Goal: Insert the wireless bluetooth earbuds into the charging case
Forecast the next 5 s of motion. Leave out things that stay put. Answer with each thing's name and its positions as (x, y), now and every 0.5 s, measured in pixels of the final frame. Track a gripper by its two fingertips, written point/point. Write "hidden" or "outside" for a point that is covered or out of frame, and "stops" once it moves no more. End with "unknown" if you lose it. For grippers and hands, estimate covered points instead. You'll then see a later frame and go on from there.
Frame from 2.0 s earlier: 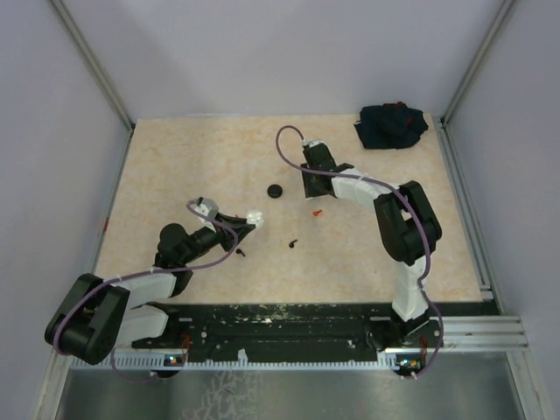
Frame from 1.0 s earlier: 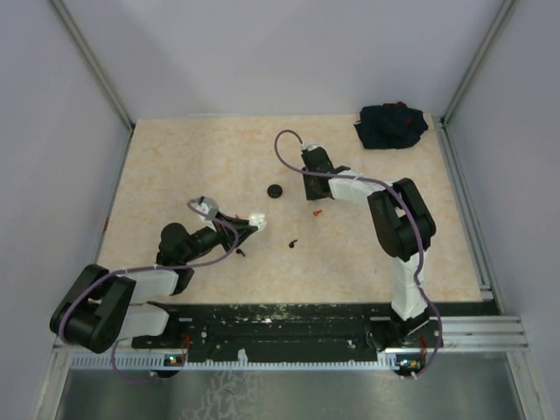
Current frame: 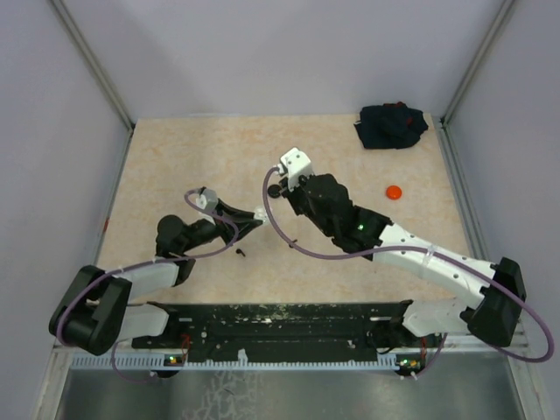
white charging case: (262, 216) (261, 221) hidden hidden (262, 220) (262, 221) hidden hidden hidden (273, 232) (272, 230)
robot's left gripper: (259, 215)/(261, 219) (262, 219)/(263, 224) (264, 222)/(265, 227) (265, 223)/(266, 228) (265, 222)/(266, 227) (265, 222)/(266, 227) (266, 223)/(267, 227) (265, 221)/(266, 226) (268, 229)/(269, 234) stops
robot's right gripper: (285, 185)/(289, 182) (266, 212)/(269, 208) (261, 221)/(263, 217) (263, 214)/(265, 210) (263, 217)/(266, 213) (263, 218)/(265, 214) (261, 223)/(264, 217) (255, 227)/(262, 214) (276, 209)/(294, 187) (278, 221)/(290, 199) (270, 232)/(275, 216)

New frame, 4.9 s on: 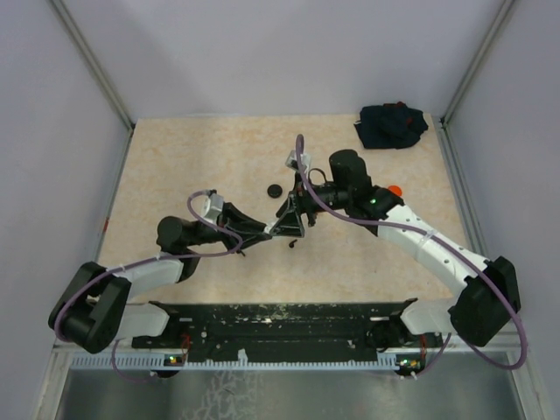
white charging case: (272, 230) (273, 230) (275, 229) (278, 231) (280, 232) (280, 233) (284, 228) (310, 215) (347, 212) (363, 216) (366, 218)
robot's left gripper: (272, 229)/(271, 234) (273, 227)/(273, 232) (273, 227)/(273, 232) (275, 229)/(275, 234) (278, 230)/(277, 235) (278, 232)/(278, 237) (275, 218)/(276, 234) (248, 204)/(264, 220) (223, 205)/(248, 214) (220, 211)/(246, 218) (221, 213)/(246, 220)
robot's right gripper: (270, 232)/(276, 215) (272, 233)/(275, 219) (280, 232)/(285, 214) (286, 243)/(289, 225) (280, 246)/(281, 232) (280, 242)/(281, 236) (282, 239)/(283, 233) (309, 223)/(313, 220) (347, 217)/(351, 219) (357, 220)/(361, 222) (362, 219)/(373, 226)

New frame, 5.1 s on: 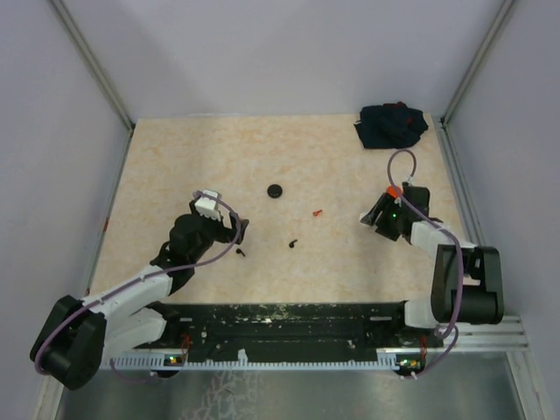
black charging case: (275, 191) (275, 191) (275, 191) (275, 191) (274, 191) (274, 201) (282, 209) (287, 212) stops
robot's left gripper: (222, 212)/(247, 220) (239, 202)/(263, 210) (256, 193)/(277, 204) (264, 189)/(279, 198) (269, 188)/(279, 195) (267, 200)/(276, 208) (278, 206)/(286, 217) (282, 206)/(290, 221) (283, 206)/(291, 221) (283, 206)/(290, 221) (279, 210)/(288, 230)
robot's right gripper: (363, 220)/(376, 230) (355, 217)/(376, 225) (343, 215)/(364, 219) (344, 215)/(365, 217) (343, 216)/(364, 219) (338, 218)/(361, 221) (325, 208)/(347, 207) (296, 205)/(313, 203) (282, 211)/(293, 210) (284, 212)/(287, 212) (290, 207)/(293, 206)

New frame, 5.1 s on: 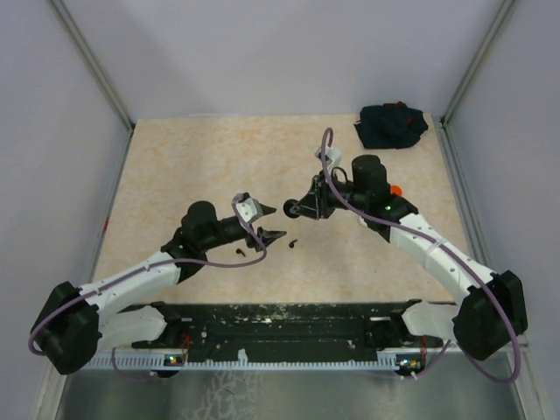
black charging case: (291, 208) (290, 215) (287, 219) (285, 226) (285, 234) (285, 233) (285, 232) (286, 233) (286, 234) (280, 229) (255, 219)
robot's left gripper: (277, 211)/(285, 231) (279, 216)/(281, 234) (283, 224)/(282, 237) (282, 230)/(281, 239) (284, 228)/(283, 237) (286, 232)/(285, 239) (285, 233)/(285, 238) (285, 233)/(285, 238) (285, 238)/(285, 244) (279, 233)/(280, 238) (254, 222)/(257, 226)
robot's right gripper: (292, 208)/(294, 206) (291, 215)/(292, 212) (288, 221)/(288, 217) (286, 227)/(286, 223) (284, 236)/(284, 232) (284, 235)/(285, 230) (285, 235)/(285, 230) (285, 233)/(286, 227) (289, 228)/(291, 220) (288, 228)/(293, 214) (289, 225)/(298, 216)

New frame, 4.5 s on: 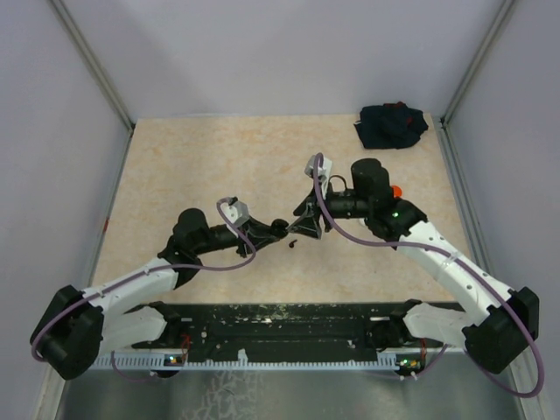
black charging case: (279, 228) (253, 218) (225, 209) (214, 210) (213, 209) (217, 210) (223, 210) stops
black earbud: hidden (241, 252) (241, 252) (241, 252) hidden hidden hidden hidden (310, 270) stops
robot's left gripper: (278, 232)/(279, 237) (252, 221)/(256, 225) (225, 212)/(230, 213) (214, 213)/(219, 213) (214, 212)/(218, 213) (218, 212)/(223, 213) (224, 213)/(229, 214) stops
robot's right gripper: (288, 228)/(293, 213) (289, 226)/(298, 217) (265, 251)/(274, 242) (243, 255)/(249, 247) (238, 251)/(241, 247) (258, 254)/(260, 252) (300, 261)/(302, 260) (309, 270)/(316, 265) (303, 263)/(313, 259) (304, 267)/(313, 264) (305, 268)/(313, 266)

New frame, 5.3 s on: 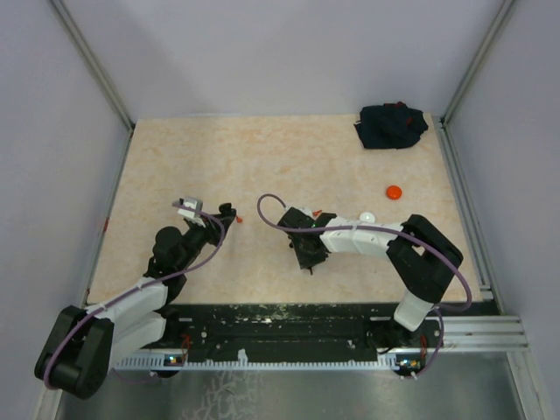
black charging case: (227, 212) (232, 213) (244, 217) (257, 220) (259, 222) (258, 226) stops
robot's left gripper: (228, 215)/(232, 216) (231, 216)/(235, 218) (245, 222)/(248, 225) (257, 223)/(259, 227) (259, 226)/(260, 231) (258, 229)/(260, 234) stops
robot's right gripper: (305, 266)/(311, 264) (305, 263)/(309, 261) (293, 235)/(296, 233) (274, 209)/(277, 207) (257, 212)/(260, 209) (253, 218)/(256, 215) (250, 221)/(253, 218) (250, 222)/(253, 219) (251, 225)/(254, 221) (250, 229)/(254, 225) (251, 233)/(259, 223)

